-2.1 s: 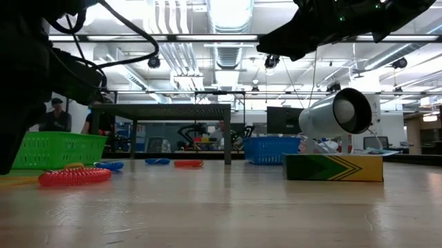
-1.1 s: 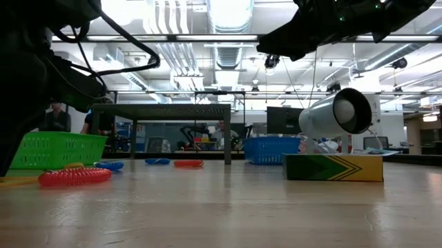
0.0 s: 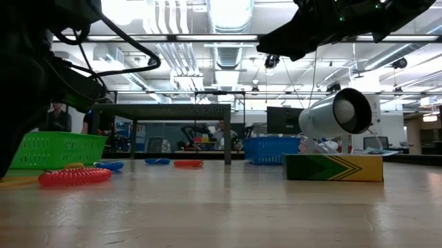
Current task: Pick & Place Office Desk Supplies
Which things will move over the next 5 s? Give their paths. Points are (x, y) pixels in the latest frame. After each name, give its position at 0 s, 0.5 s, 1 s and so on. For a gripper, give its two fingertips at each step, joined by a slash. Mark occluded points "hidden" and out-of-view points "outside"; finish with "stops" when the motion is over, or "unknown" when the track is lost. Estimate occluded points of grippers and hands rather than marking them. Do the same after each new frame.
tan rubber band: (29, 178) (29, 179) (54, 157) (78, 136) (106, 114) (147, 92) (182, 74) (193, 74) (204, 74) (222, 83) (240, 91)
robot's left gripper: outside outside (50, 136)/(50, 136) (105, 90)/(105, 90) (135, 55)/(135, 54) (167, 24)/(167, 24) (188, 34)/(188, 34) (200, 33)/(200, 32) (208, 36)/(208, 36) (231, 53)/(231, 53) (248, 56)/(249, 56)

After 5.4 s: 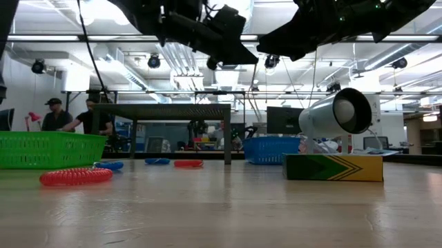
tan rubber band: (254, 98) (263, 108) (264, 116) (265, 120) (265, 125) (265, 130) (265, 128) (267, 128) (267, 129) (260, 131) (256, 132)
robot's left gripper: (258, 62)/(259, 61) (262, 78)/(263, 78) (264, 86)/(264, 86) (262, 92)/(262, 92) (263, 93)/(264, 93) (272, 104)/(272, 104) (274, 97)/(274, 97) (272, 96)/(272, 96) (276, 103)/(276, 103) (267, 110)/(267, 110) (259, 115)/(259, 115)

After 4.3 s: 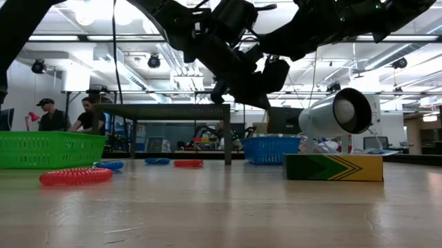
tan rubber band: (262, 130) (257, 132) (254, 132) (255, 127) (251, 126) (252, 127) (258, 126) (262, 128) (260, 132) (260, 132) hidden
robot's left gripper: (269, 110)/(269, 110) (261, 113)/(261, 113) (259, 114)/(259, 114) (263, 98)/(263, 98) (259, 101)/(259, 101) (257, 104)/(257, 104) (264, 102)/(264, 102) (268, 105)/(268, 105) (266, 110)/(266, 110) stops

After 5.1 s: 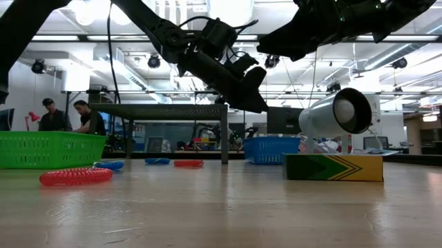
robot's left gripper: (263, 111)/(269, 110) (257, 94)/(263, 91) (234, 83)/(239, 80) (190, 84)/(194, 80) (165, 93)/(168, 88) (146, 87)/(148, 79) (106, 56)/(100, 37) outside outside outside outside

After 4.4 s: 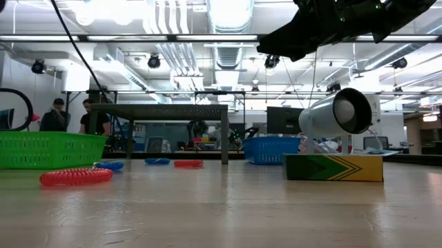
tan rubber band: hidden hidden hidden hidden hidden hidden hidden hidden (87, 39) (102, 36) (124, 30)

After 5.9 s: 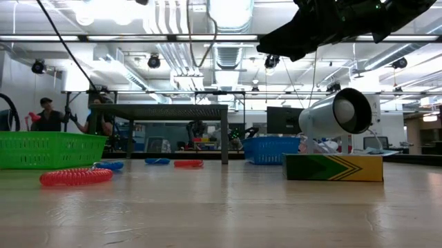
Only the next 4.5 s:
tan rubber band: (201, 27) (201, 41) (201, 48) (204, 44) (209, 41) (211, 42) (214, 44) stops
robot's left gripper: outside (205, 20)/(205, 20) (205, 19)/(205, 19) (207, 13)/(207, 13) (211, 11)/(211, 11) (216, 14)/(216, 14) stops
robot's right gripper: (260, 42)/(257, 49) (259, 42)/(257, 49) (258, 34)/(255, 42) (257, 14)/(253, 22) (252, 4)/(249, 13) (226, 16)/(226, 23) (218, 12)/(219, 20) (219, 16)/(219, 20) (219, 19)/(219, 19) (219, 20)/(219, 20)

